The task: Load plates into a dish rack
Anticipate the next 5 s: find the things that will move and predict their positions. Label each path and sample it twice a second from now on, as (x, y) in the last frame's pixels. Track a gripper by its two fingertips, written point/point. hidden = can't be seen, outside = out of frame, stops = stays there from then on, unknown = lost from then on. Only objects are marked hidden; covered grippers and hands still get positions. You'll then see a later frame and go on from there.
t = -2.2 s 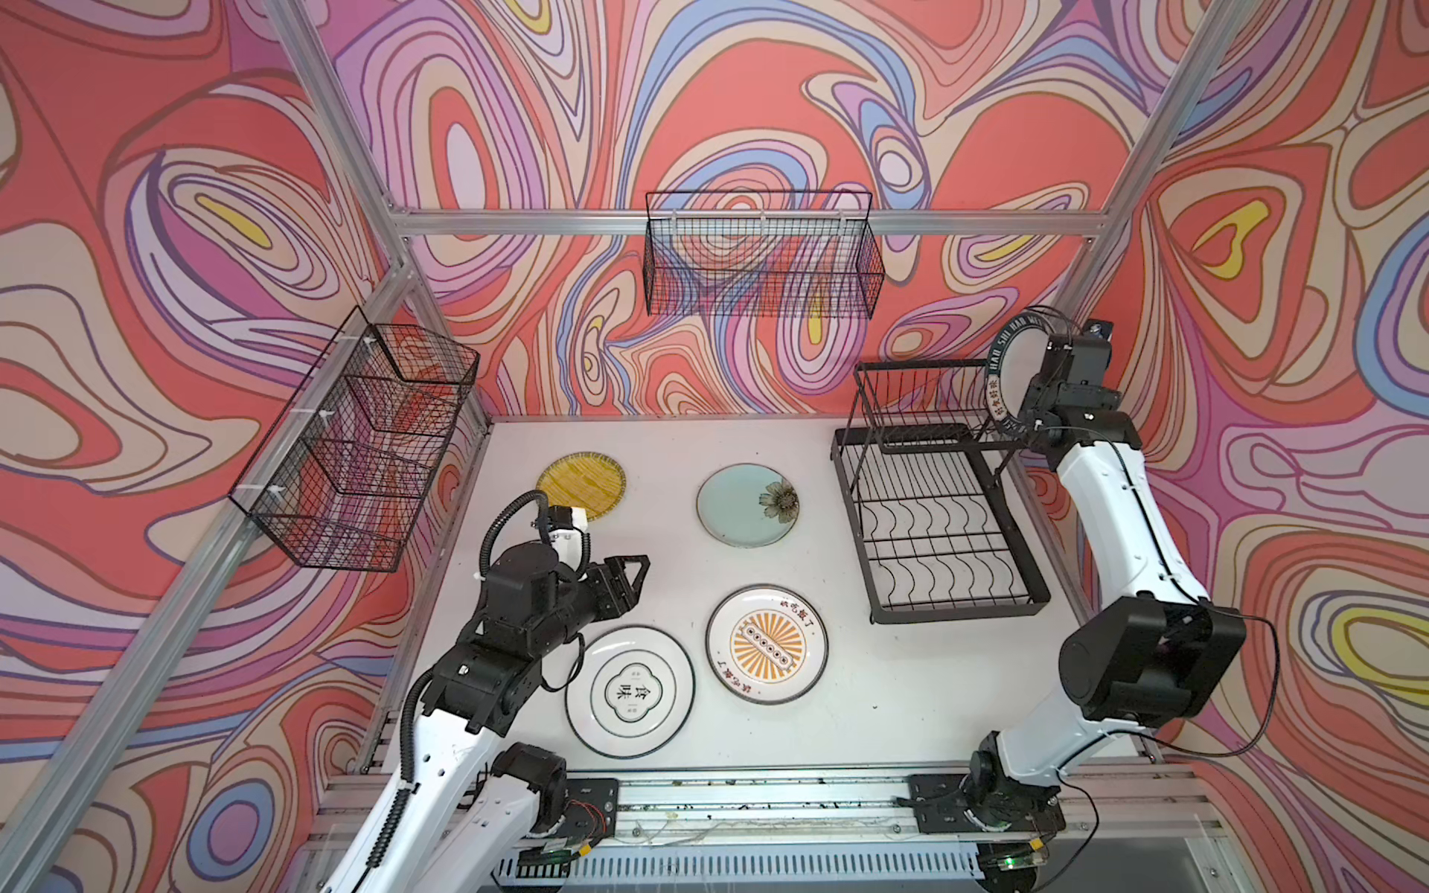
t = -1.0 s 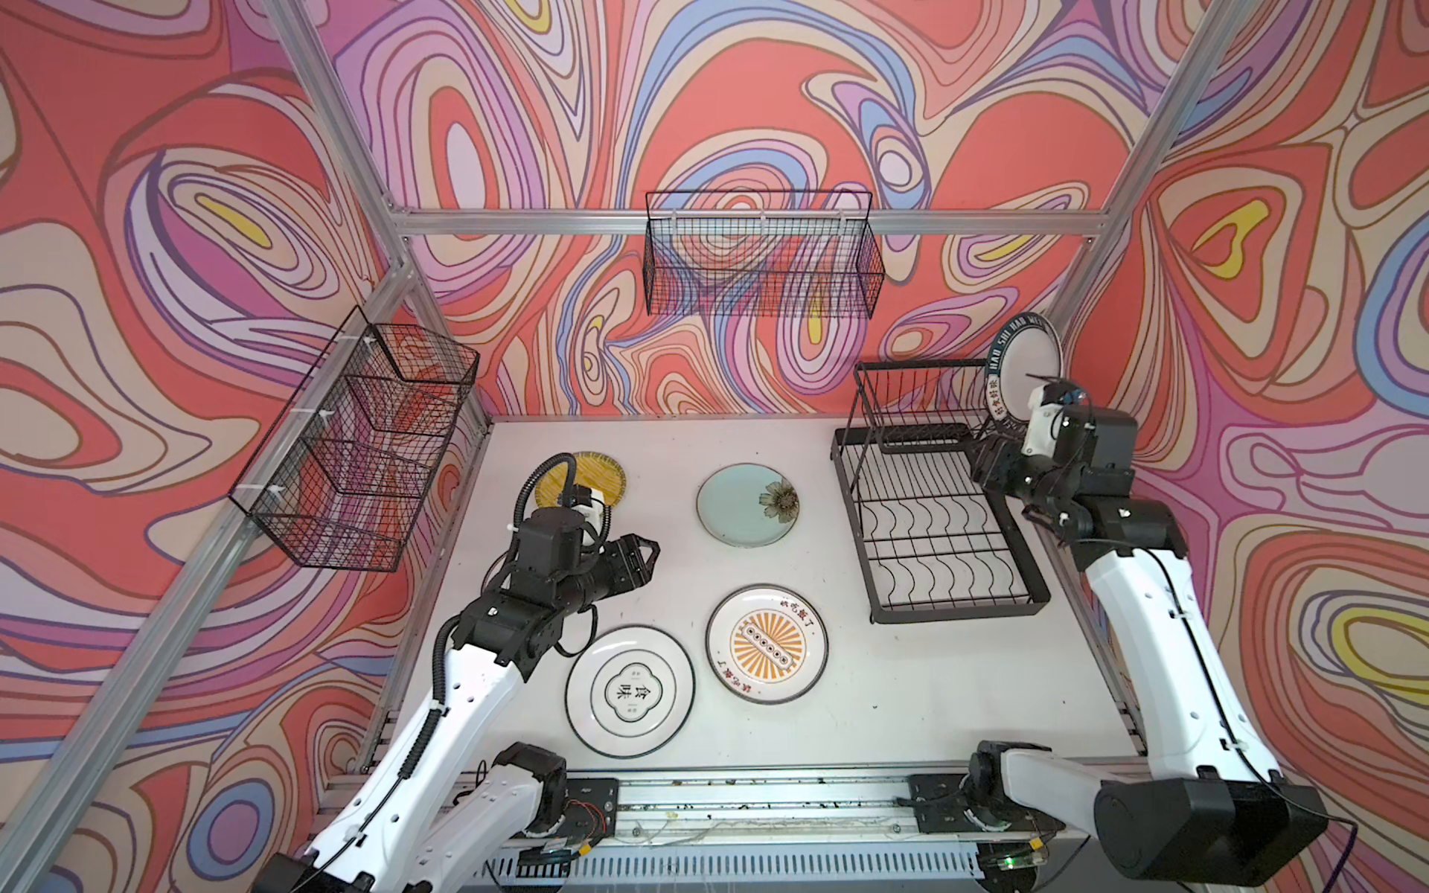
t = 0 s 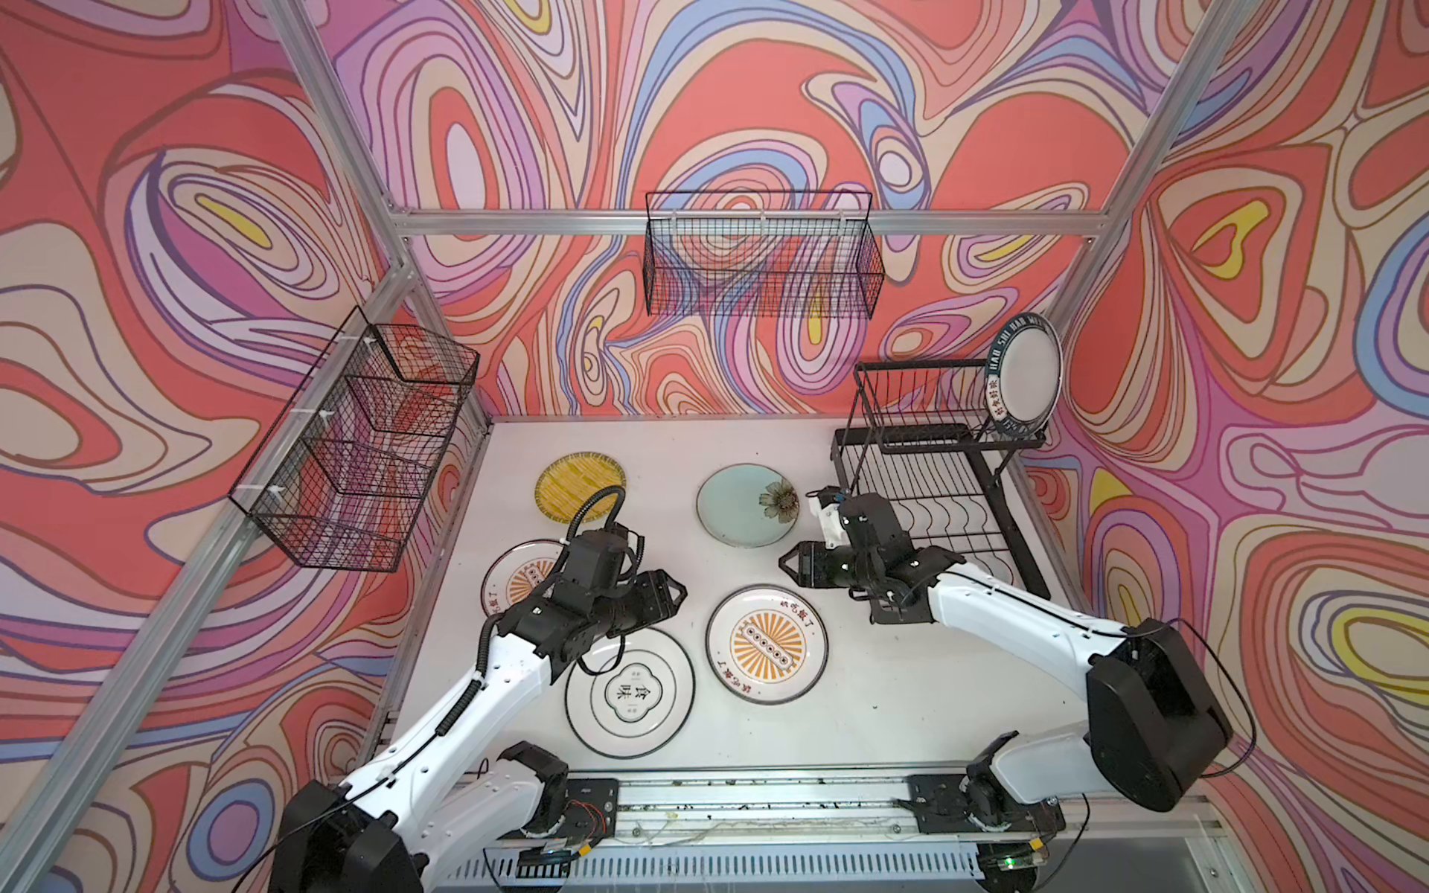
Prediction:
orange sunburst plate: (766, 643) (767, 643) (771, 642) (774, 638) (769, 637) (765, 636) (760, 631) (757, 626) (757, 623) (759, 619) (752, 606)
robot's left gripper: (660, 602)/(685, 591) (667, 619)/(693, 610) (669, 621)/(694, 612) (674, 622)/(700, 613) (679, 620)/(705, 612) stops
robot's right gripper: (781, 562)/(804, 562) (775, 585)/(798, 585) (792, 614)/(814, 614) (811, 619)/(835, 620) (813, 642)/(835, 646) (803, 629)/(816, 634) (808, 628)/(814, 631) (807, 625)/(810, 626) (806, 619)/(807, 619) (809, 616)/(810, 616) (804, 603)/(805, 603)

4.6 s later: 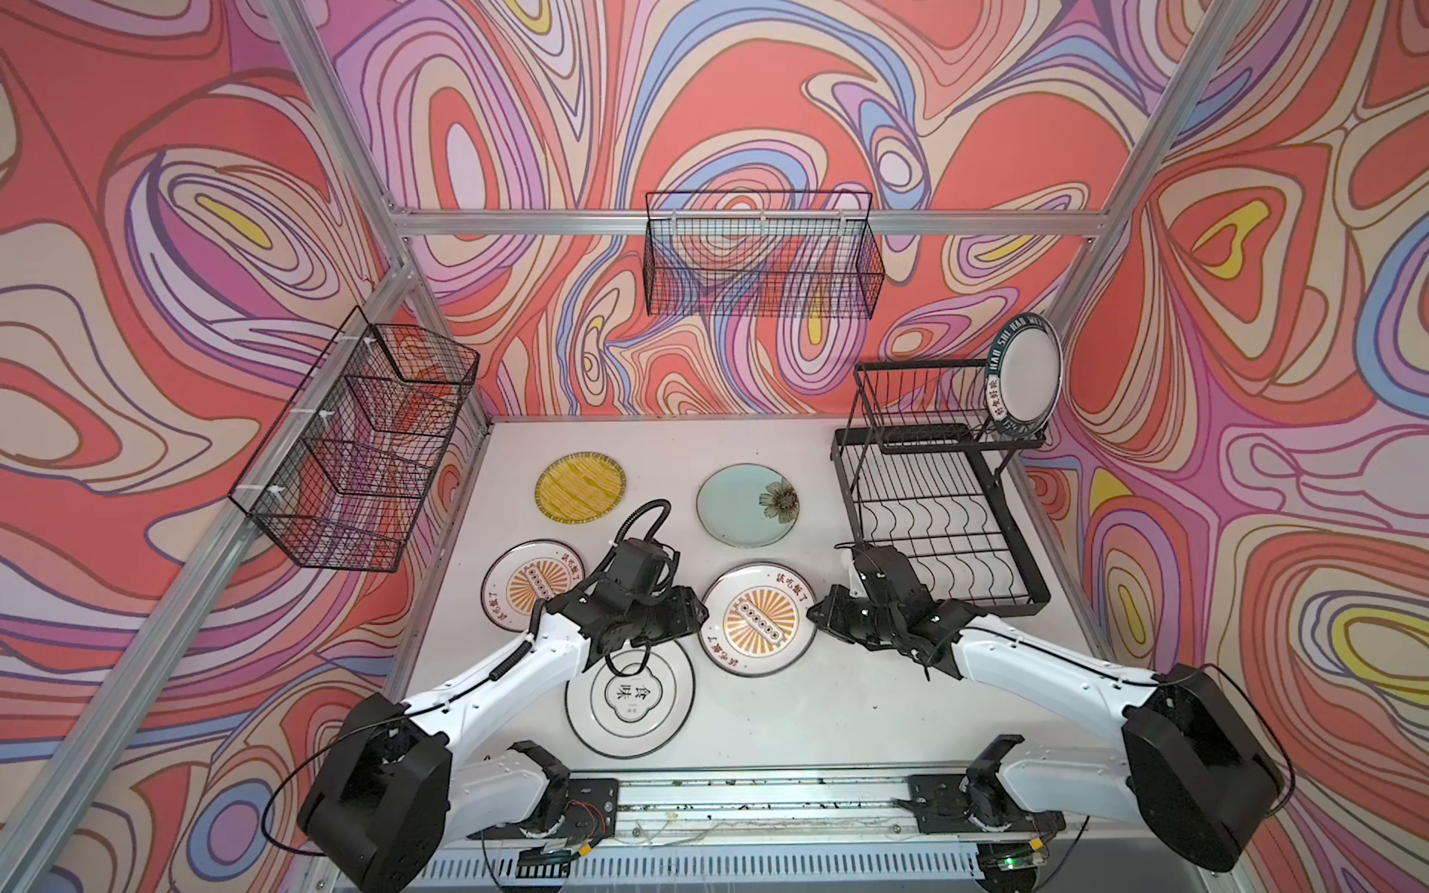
orange sunburst plate: (759, 618) (750, 603) (746, 598) (745, 587) (741, 572) (750, 558) (757, 556) (755, 551) (753, 554) (759, 556) (778, 552)
robot's left gripper: (682, 621)/(707, 613) (687, 622)/(711, 614) (696, 617)/(711, 613) (698, 603)/(705, 600) (698, 582)/(700, 581) (707, 571)/(709, 570) (712, 568)/(713, 567) (711, 566)/(712, 565) (707, 570)/(712, 567) stops
robot's right gripper: (809, 613)/(810, 613) (802, 599)/(803, 599) (796, 595)/(797, 595) (795, 587)/(795, 587) (793, 571)/(793, 571) (780, 557)/(786, 561) (776, 555)/(779, 558) (776, 552)/(778, 553) (776, 551)/(777, 552) (783, 553)/(785, 554) (800, 554)/(802, 555)

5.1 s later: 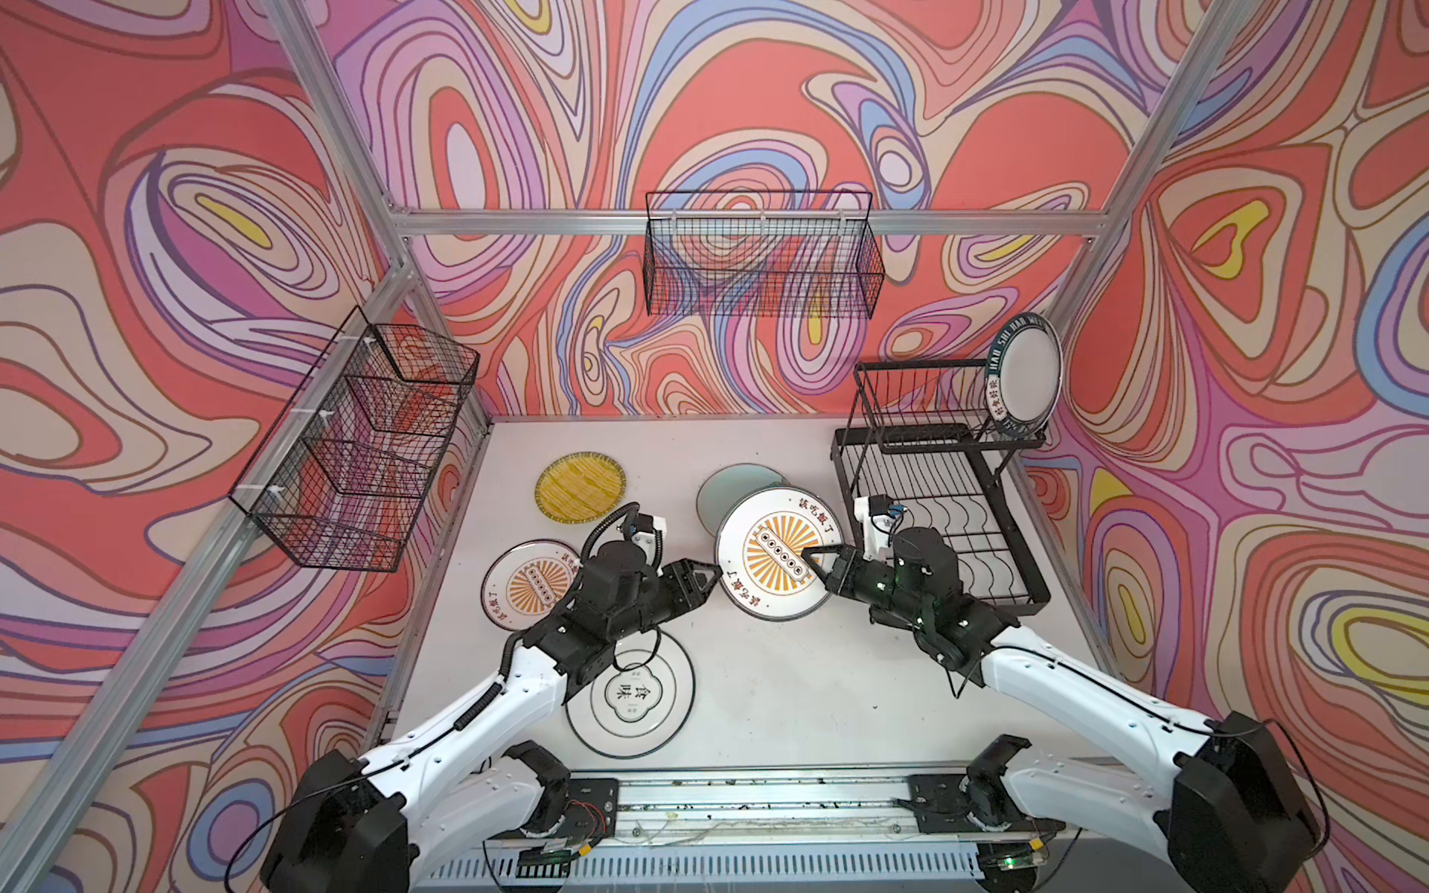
orange sunburst plate: (782, 551) (806, 520) (855, 438) (923, 371) (993, 348) (1022, 361) (1027, 371) (1024, 374) (1014, 375) (1004, 375) (996, 376)
robot's left gripper: (707, 577)/(721, 570) (733, 581)/(751, 579) (752, 580)/(772, 583) (744, 581)/(766, 584) (737, 581)/(759, 585) (730, 582)/(751, 585) stops
robot's right gripper: (804, 552)/(806, 553) (831, 520)/(834, 520) (880, 433)/(884, 433) (962, 367)/(968, 367) (1015, 347)/(1021, 347) (1049, 362)/(1055, 362) (1053, 364)/(1059, 364) (1042, 373)/(1048, 373) (1030, 371)/(1035, 370) (1023, 370)/(1028, 370) (1017, 372)/(1022, 372)

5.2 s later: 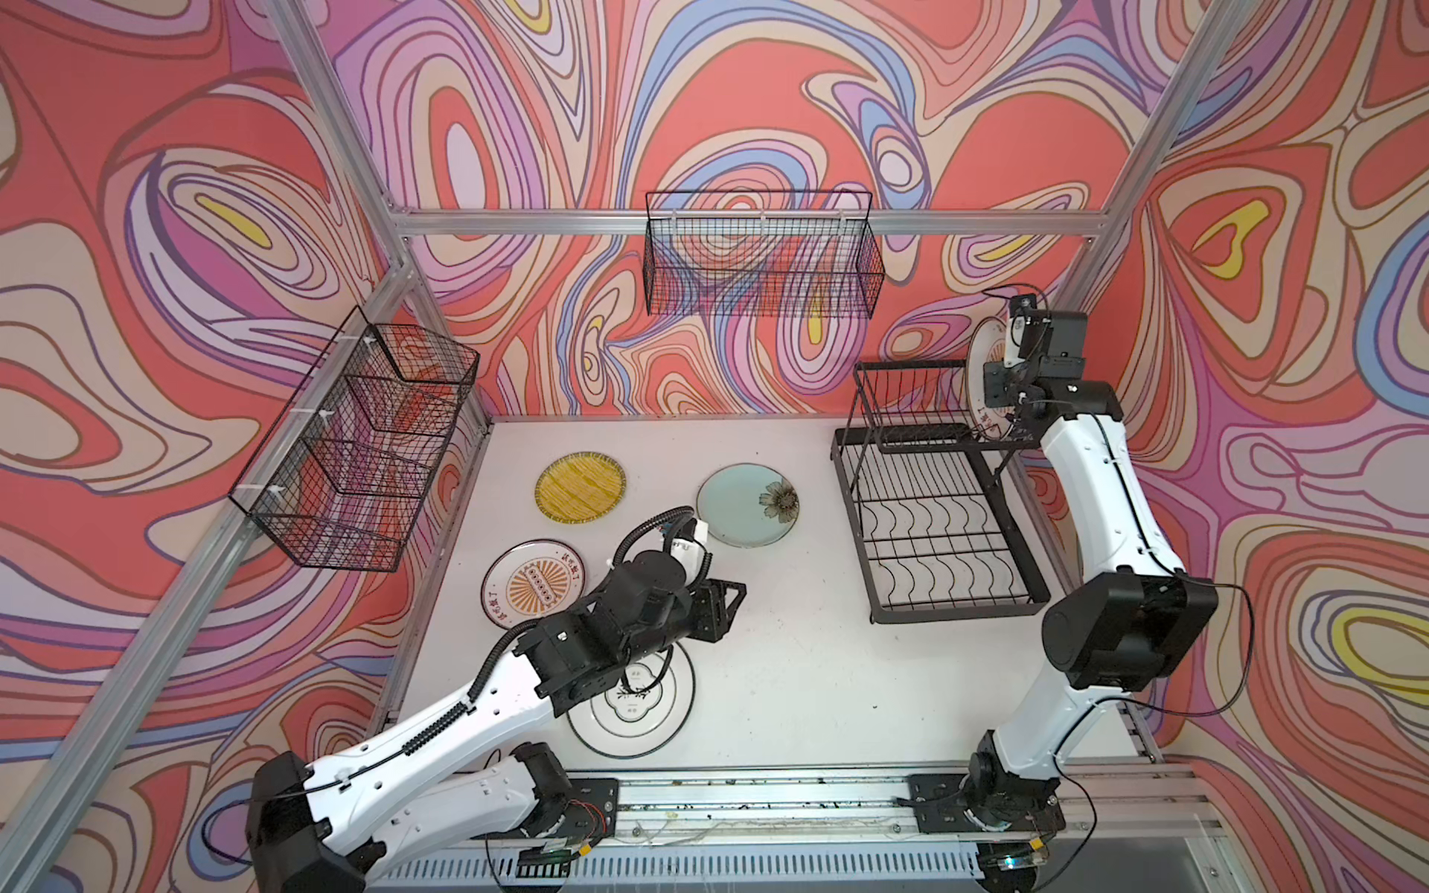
robot's right gripper: (1013, 374)/(1017, 373) (1012, 374)/(1017, 373) (999, 388)/(1017, 386) (996, 386)/(1025, 384) (1020, 373)/(1053, 373) (1023, 373)/(1057, 373) (1024, 362)/(1060, 364) (1038, 357)/(1076, 360) (992, 427)/(1021, 433) (885, 499)/(907, 502) (821, 547)/(840, 548)

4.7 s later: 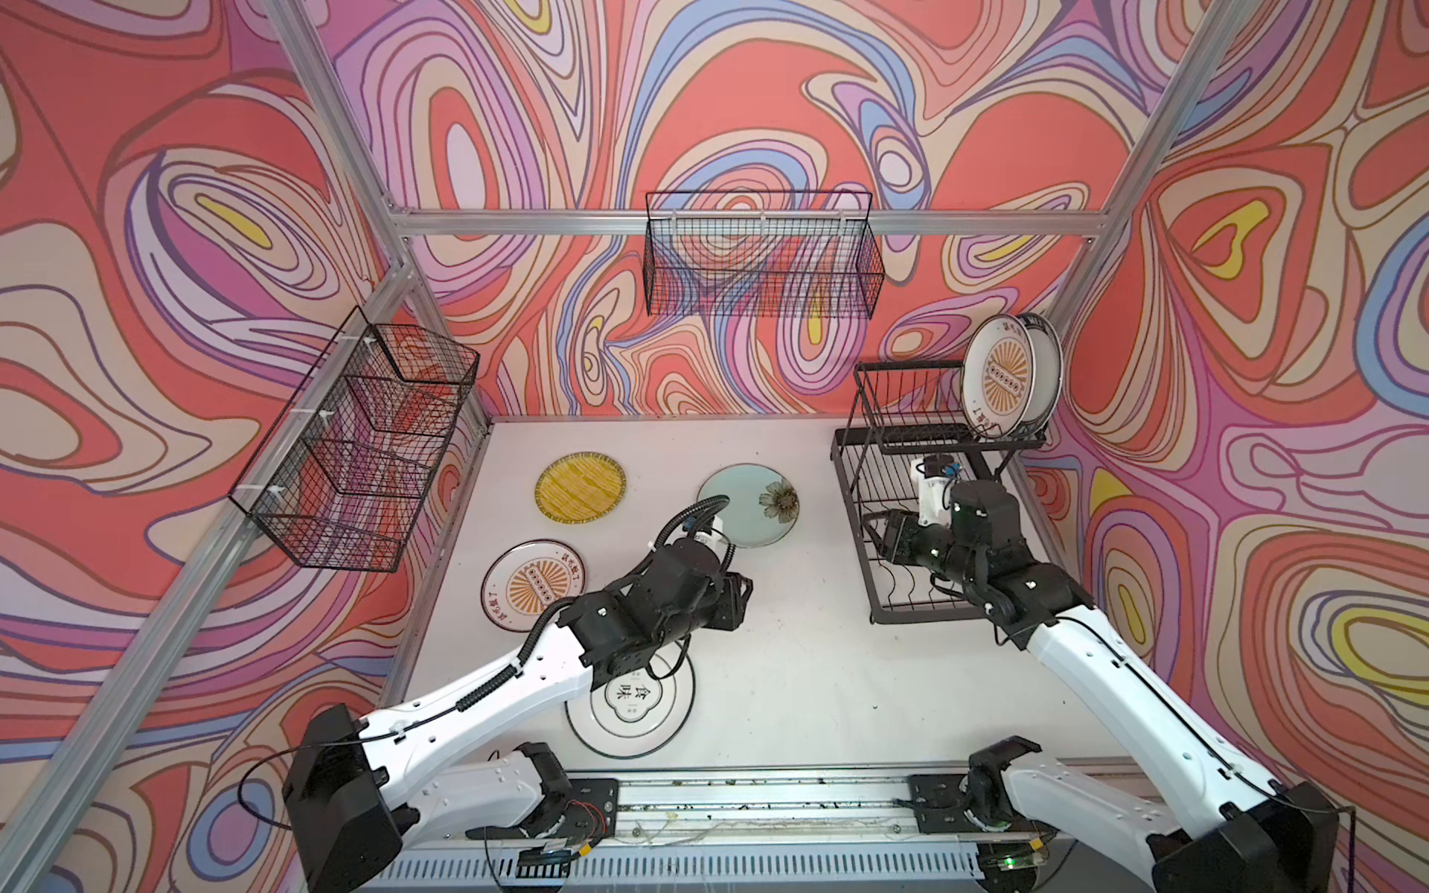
robot's left gripper: (727, 583)/(752, 585) (730, 581)/(755, 582) (704, 576)/(728, 572) (704, 556)/(725, 550) (705, 552)/(722, 544) (709, 543)/(724, 534) (714, 538)/(725, 528) (718, 534)/(726, 527) (718, 534)/(723, 528) (718, 530)/(721, 526) (719, 522)/(720, 520)
robot's right gripper: (863, 519)/(884, 521) (795, 565)/(813, 566) (782, 572)/(800, 572) (785, 572)/(803, 573) (789, 573)/(807, 574) (797, 577)/(815, 578) (806, 580)/(825, 581) stops

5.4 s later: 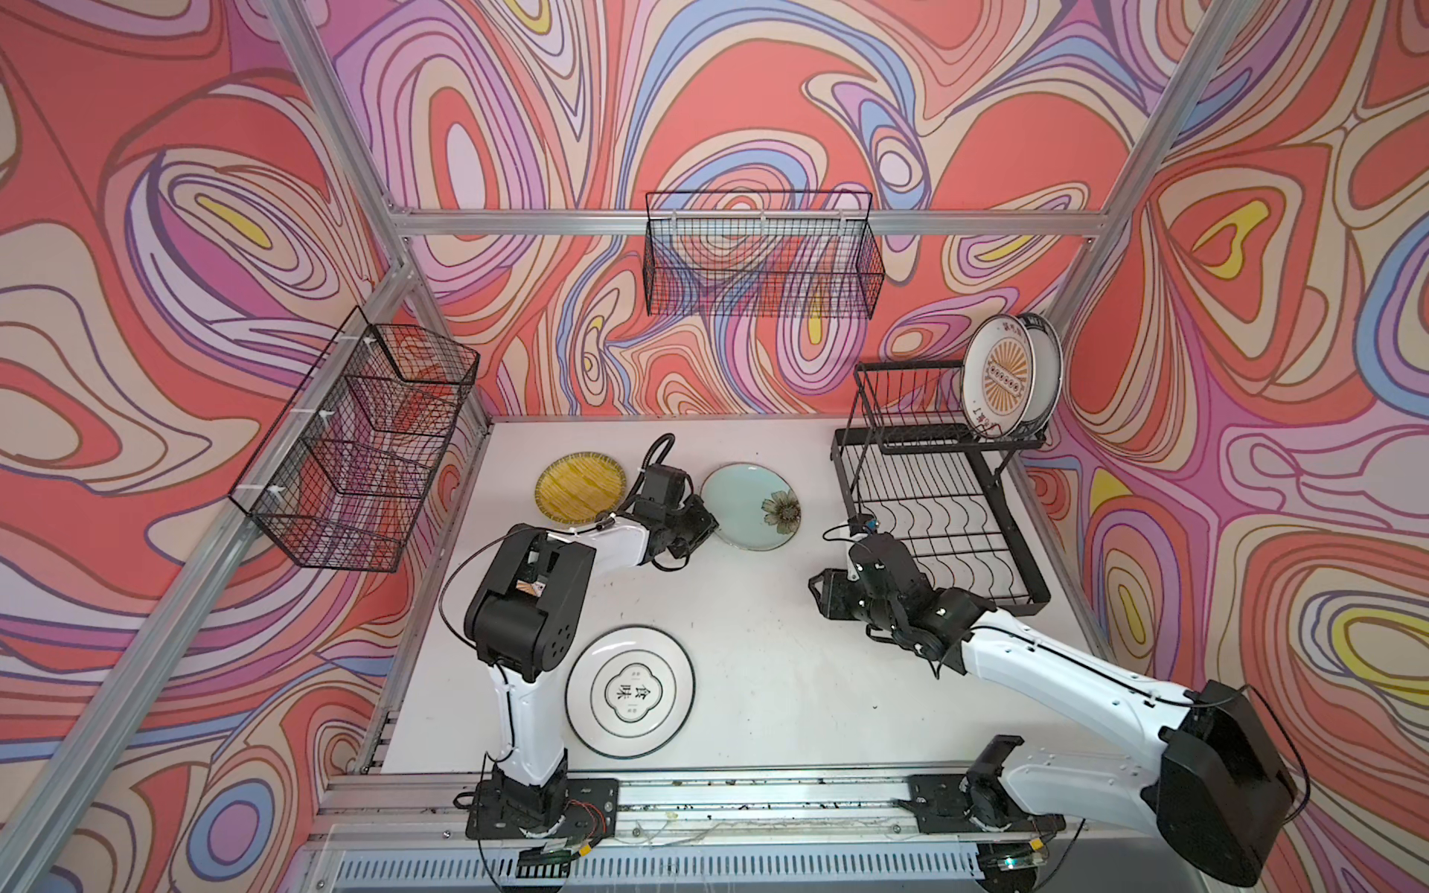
robot's right gripper: (810, 583)/(831, 584) (813, 577)/(835, 578) (811, 564)/(835, 565) (809, 558)/(837, 560) (809, 544)/(837, 547) (805, 531)/(826, 535) (801, 526)/(812, 530) stops

